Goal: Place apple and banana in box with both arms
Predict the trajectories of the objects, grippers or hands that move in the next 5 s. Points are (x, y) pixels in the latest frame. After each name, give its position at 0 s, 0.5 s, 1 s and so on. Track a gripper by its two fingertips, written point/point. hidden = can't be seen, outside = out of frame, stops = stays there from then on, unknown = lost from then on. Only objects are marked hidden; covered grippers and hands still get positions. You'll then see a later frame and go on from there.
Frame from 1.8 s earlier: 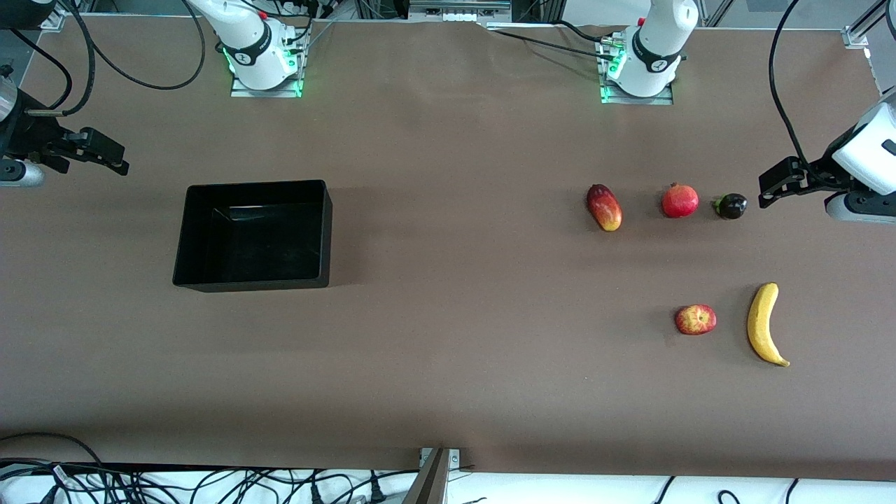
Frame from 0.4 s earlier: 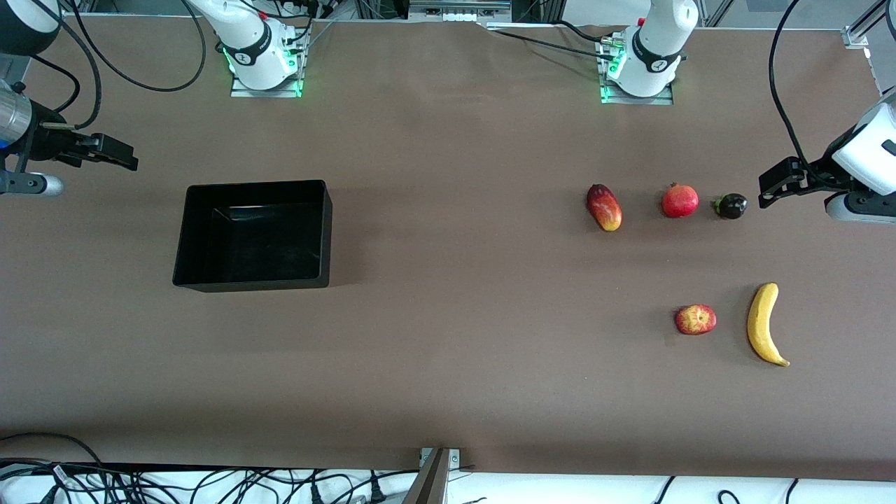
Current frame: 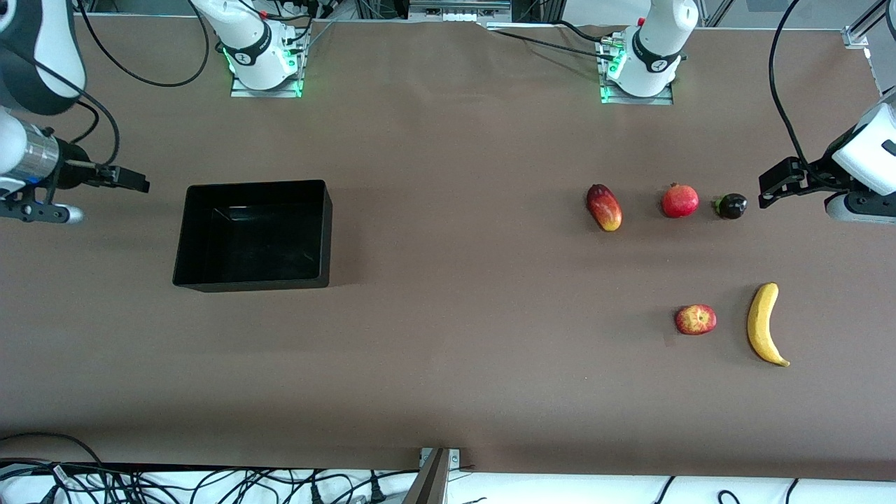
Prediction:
black box: (253, 235) (253, 235) (253, 235) (253, 235) (264, 238) (310, 254) (421, 290) (485, 284) (504, 276) stops
robot's left gripper: (762, 204)/(823, 209) (762, 204)/(823, 209) (762, 204)/(823, 209) (766, 205)/(828, 208) (758, 202)/(819, 206) (754, 200)/(816, 204) (758, 202)/(819, 205) (747, 271)/(800, 272) (710, 332)/(754, 333) (690, 337)/(731, 339) (681, 338)/(721, 340)
robot's right gripper: (99, 180)/(144, 186) (149, 220)/(188, 223) (168, 225)/(205, 226) (186, 231)/(205, 232) (197, 237)/(199, 237) (216, 242)/(219, 242) (350, 274)/(352, 274) (414, 272)/(417, 272) (434, 262)/(437, 262) (432, 266)/(450, 267) (367, 268)/(411, 271)

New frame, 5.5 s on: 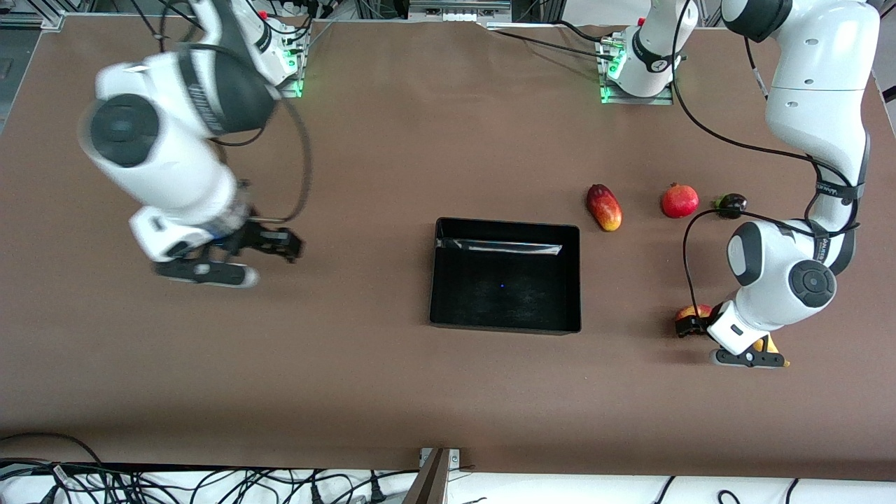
red-yellow apple: (696, 319) (696, 319) (685, 315) (624, 291) (539, 261) hidden hidden hidden (489, 249) stops
robot's left gripper: (681, 335)/(720, 337) (676, 329)/(712, 331) (679, 330)/(705, 330) (608, 304)/(635, 298) (519, 268)/(547, 263) (486, 260)/(513, 256) (478, 262)/(503, 258) (475, 264)/(500, 260) (475, 268)/(510, 262) (519, 291)/(559, 278) (653, 324)/(697, 318)
robot's right gripper: (237, 252)/(288, 258) (111, 235)/(165, 234) (53, 173)/(106, 170) (40, 163)/(96, 160) (20, 147)/(79, 145) (23, 148)/(81, 146) (27, 150)/(85, 148) (37, 153)/(94, 150) stops

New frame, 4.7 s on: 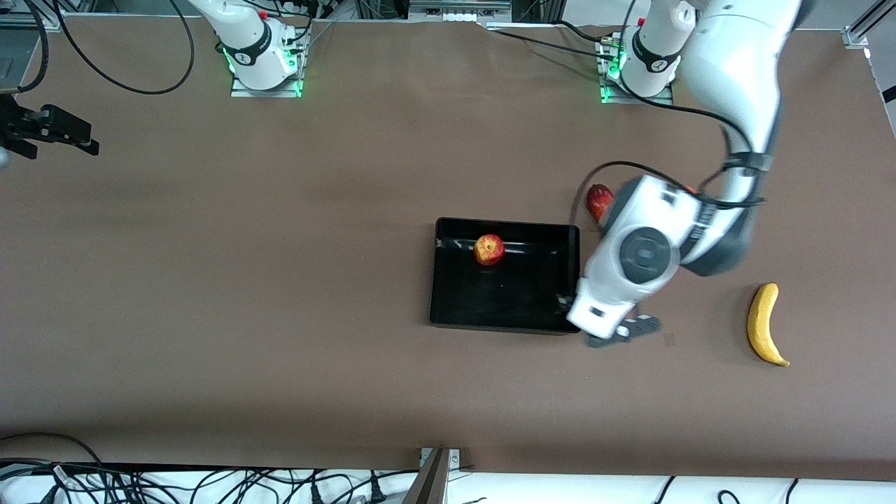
yellow banana: (764, 325) hidden (764, 325) (764, 325) (765, 324) (767, 321) (769, 317) (701, 288) (588, 255) (551, 253) (540, 261)
robot's left gripper: (561, 306)/(603, 294) (690, 326)/(734, 322) (745, 333)/(791, 338) (762, 332)/(806, 342) (740, 333)/(780, 343) (740, 328)/(769, 335) (754, 327)/(769, 330) (676, 297)/(692, 297) (566, 269)/(581, 266) (532, 267)/(546, 263) (519, 266)/(533, 263)

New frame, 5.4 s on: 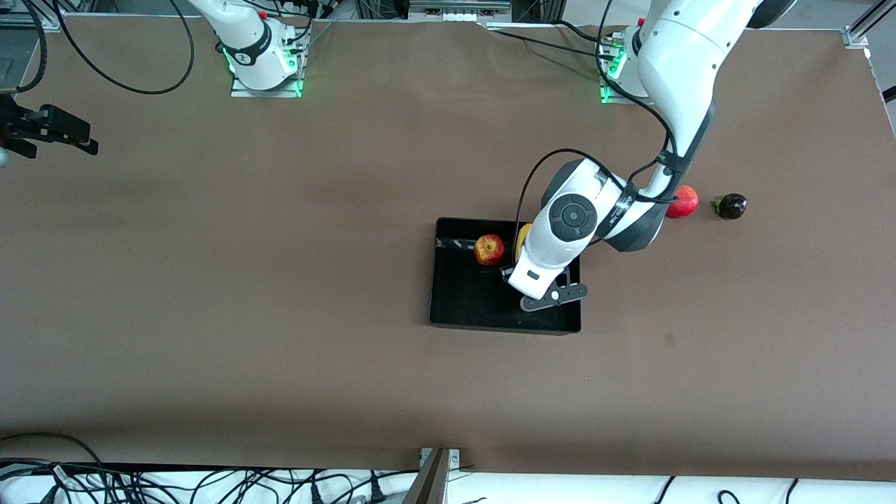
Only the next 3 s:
yellow banana: (532, 266) (533, 278) (534, 289) stops
robot's left gripper: (515, 280)/(529, 276) (516, 294)/(530, 291) (518, 302)/(531, 299) (512, 304)/(539, 298) (529, 300)/(568, 289) (639, 248)/(687, 235) (734, 192)/(790, 187)

